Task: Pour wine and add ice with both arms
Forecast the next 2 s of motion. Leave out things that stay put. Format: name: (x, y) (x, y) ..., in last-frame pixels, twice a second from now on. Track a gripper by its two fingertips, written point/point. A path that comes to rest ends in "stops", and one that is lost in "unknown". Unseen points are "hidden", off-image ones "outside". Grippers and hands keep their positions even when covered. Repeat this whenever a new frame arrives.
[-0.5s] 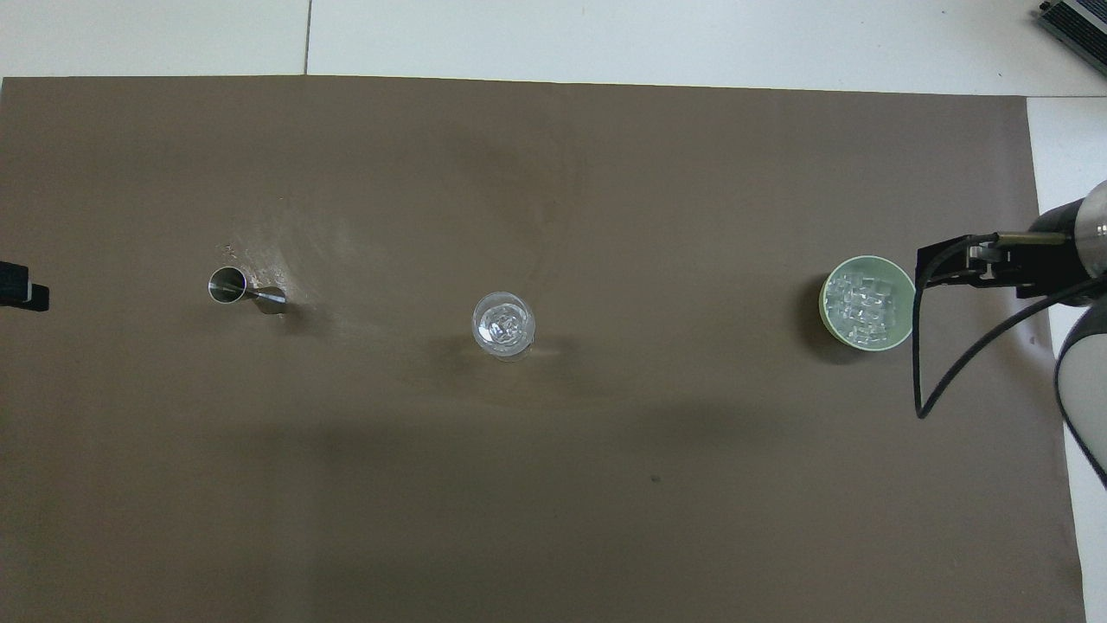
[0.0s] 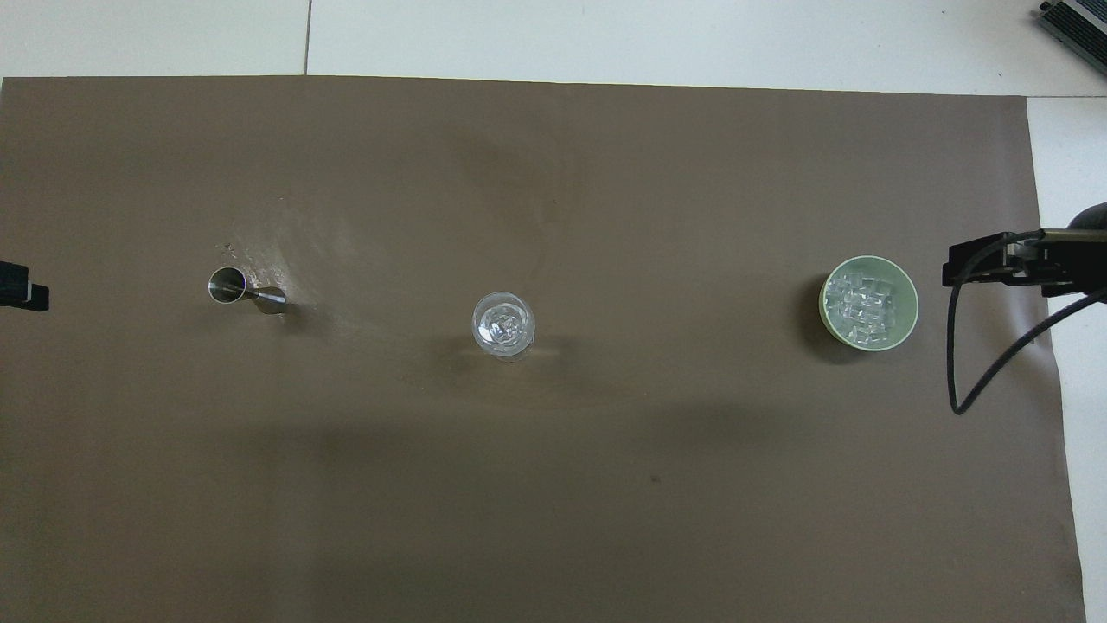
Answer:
robot's right gripper: (1043, 284)/(950, 274) (1078, 311)/(981, 304) (1072, 322)/(974, 318) stops

